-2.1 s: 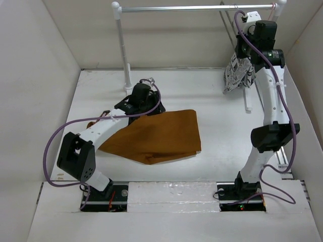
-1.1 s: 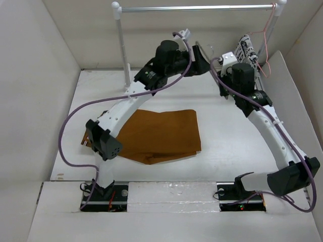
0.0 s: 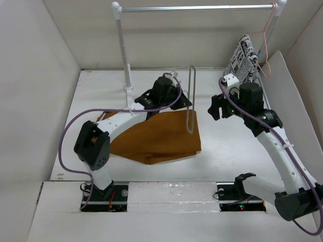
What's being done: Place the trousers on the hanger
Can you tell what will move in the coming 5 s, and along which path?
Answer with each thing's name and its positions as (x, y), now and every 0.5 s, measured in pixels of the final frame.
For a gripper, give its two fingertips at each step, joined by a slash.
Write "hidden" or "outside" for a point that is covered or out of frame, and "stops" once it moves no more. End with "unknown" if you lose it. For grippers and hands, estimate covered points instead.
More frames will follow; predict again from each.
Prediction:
brown trousers: (146, 135) (146, 135) (146, 135) (146, 135) (146, 135) (146, 135) (146, 135) (149, 135) (162, 136) (174, 137) (176, 134)
grey metal hanger: (191, 99) (192, 113) (198, 125) (202, 135) (199, 135) (200, 134) (201, 134) (199, 134) (197, 138) (195, 140) (190, 135)
robot's left gripper: (190, 104)/(192, 104) (192, 127)/(193, 126) (196, 136)/(198, 136) (201, 139)/(203, 138) (199, 139)/(200, 139) (200, 138)/(201, 138) (200, 139)/(201, 138) (199, 139)/(200, 138) (194, 141)/(196, 141) (192, 142)/(194, 142) (189, 140)/(191, 140)
robot's right gripper: (208, 110)/(219, 104) (202, 123)/(202, 123) (201, 126)/(203, 125) (201, 127)/(204, 125) (197, 132)/(201, 131) (198, 130)/(201, 129) (197, 133)/(200, 132) (195, 133)/(195, 133) (212, 125)/(212, 125) (216, 126)/(227, 127) (217, 138)/(217, 138)

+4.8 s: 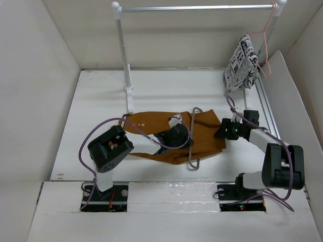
brown trousers: (173, 136) (180, 133) (181, 134) (185, 131) (184, 131) (182, 130) (182, 125) (182, 125) (173, 105) (187, 92) (189, 94)
grey metal hanger: (194, 138) (183, 131) (179, 133) (180, 134) (179, 132) (181, 124) (185, 113) (187, 113) (180, 101) (186, 86) (191, 79)
robot's left gripper: (191, 142)/(193, 141) (182, 135)/(183, 134) (178, 137)/(180, 137) (178, 138)/(180, 138) (177, 135)/(179, 134) (182, 121)/(184, 121) (186, 111)/(188, 111) (187, 111)/(189, 110) (180, 106)/(182, 106) (186, 95)/(193, 94) (181, 79)/(195, 76)
robot's right gripper: (214, 135)/(221, 136) (226, 134)/(226, 134) (227, 132)/(227, 132) (230, 123)/(230, 123) (231, 127)/(231, 127) (224, 111)/(232, 111) (186, 130)/(191, 126) (177, 129)/(181, 127) (176, 129)/(176, 129) (180, 117)/(180, 117) (187, 101)/(187, 101)

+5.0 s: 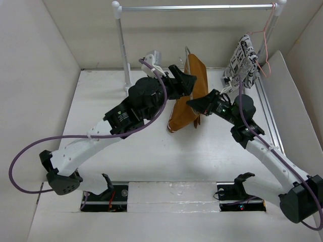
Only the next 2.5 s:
brown trousers: (189, 94) (193, 74) (212, 56) (234, 56) (233, 59) (231, 64)
grey metal hanger: (191, 79) (199, 51) (222, 38) (247, 35) (245, 37) (243, 35)
robot's left gripper: (181, 79)/(195, 76) (165, 90)/(179, 87) (165, 107)/(178, 106) (166, 112)/(179, 111) (164, 113)/(180, 112) (163, 87)/(185, 84)
robot's right gripper: (187, 101)/(187, 101) (202, 65)/(202, 65) (220, 42)/(220, 43) (245, 36)/(245, 37) (240, 40)/(243, 45) (247, 34)/(262, 30)

